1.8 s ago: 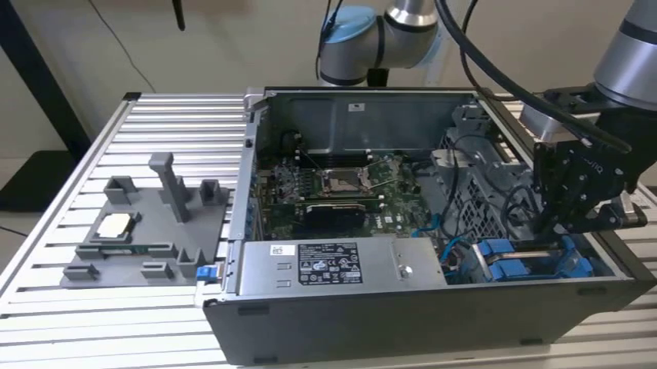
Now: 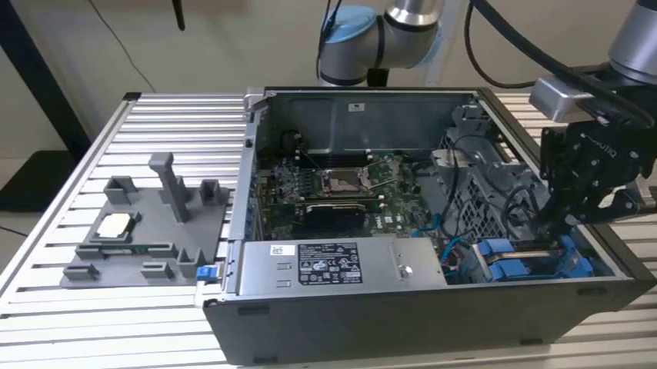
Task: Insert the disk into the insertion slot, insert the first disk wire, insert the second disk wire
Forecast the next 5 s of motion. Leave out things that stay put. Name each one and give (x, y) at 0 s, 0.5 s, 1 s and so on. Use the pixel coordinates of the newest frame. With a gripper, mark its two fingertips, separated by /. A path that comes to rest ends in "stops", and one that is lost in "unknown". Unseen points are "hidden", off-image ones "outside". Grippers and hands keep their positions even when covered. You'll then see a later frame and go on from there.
black disk power cable: (520, 213) (523, 212) (526, 211) (530, 210) stops
gripper: (549, 221)/(558, 232) (552, 216)/(562, 227) (556, 211)/(566, 222) (559, 207)/(569, 218) (560, 205)/(570, 216) (567, 204)/(578, 215) (573, 203)/(583, 214) stops

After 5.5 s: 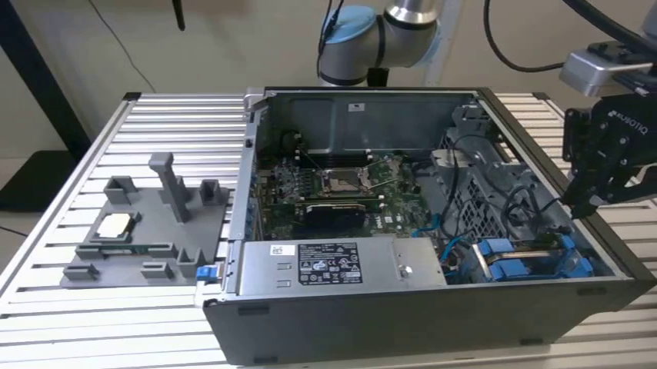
gripper: (571, 203)/(581, 214) (572, 206)/(576, 211) (573, 206)/(576, 209) (578, 196)/(582, 199) (573, 192)/(577, 195) (575, 194)/(579, 198) (579, 201)/(584, 205) (576, 202)/(585, 211) stops

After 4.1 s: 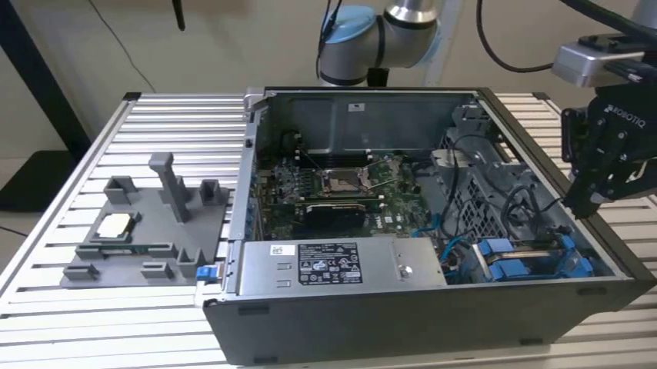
black disk power cable: (533, 210) (532, 210) (532, 210) (532, 209) (531, 209) (529, 208) (527, 207) (524, 205) (522, 206) (519, 208) (516, 209)
gripper: (574, 206)/(583, 214) (578, 205)/(586, 213) (577, 208)/(585, 215) (573, 207)/(577, 210) (573, 207)/(577, 210) (574, 203)/(577, 206) (572, 194)/(575, 197) (561, 190)/(565, 193) (546, 187)/(549, 190) (527, 187)/(530, 190) (512, 190)/(515, 193)

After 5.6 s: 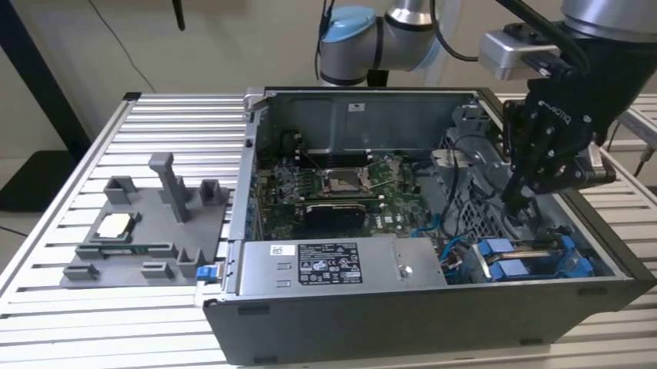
gripper: (512, 201)/(515, 205) (510, 201)/(513, 205) (517, 212)/(519, 216) (524, 221)/(526, 225) (527, 219)/(530, 223) (528, 218)/(530, 222) (530, 222)/(533, 227) stops

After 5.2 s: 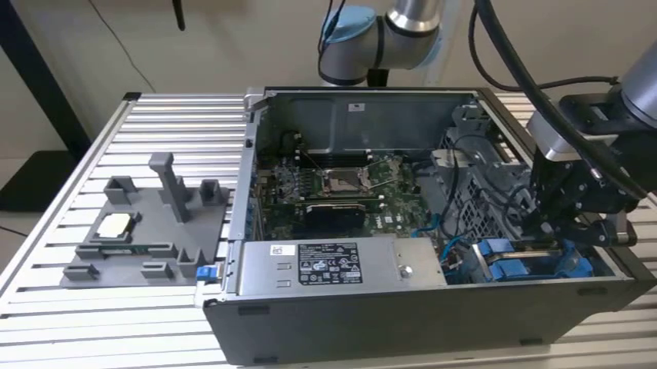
gripper: (531, 227)/(533, 231) (531, 223)/(533, 229) (529, 213)/(534, 224) (530, 206)/(534, 216) (532, 204)/(533, 209) (534, 210)/(536, 215) (533, 220)/(535, 225) (537, 230)/(540, 235) stops

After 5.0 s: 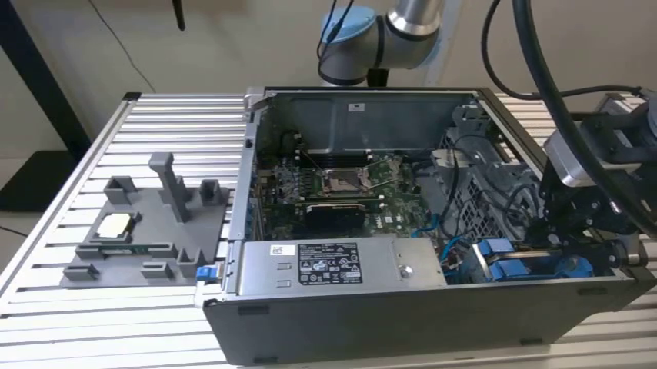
gripper: (537, 234)/(540, 239) (537, 232)/(539, 237) (539, 232)/(541, 237) (540, 233)/(542, 238) (540, 233)/(542, 238) (540, 233)/(542, 238) (540, 234)/(542, 239) (539, 234)/(541, 239) (538, 236)/(540, 241) (534, 229)/(540, 244) (541, 217)/(548, 234)

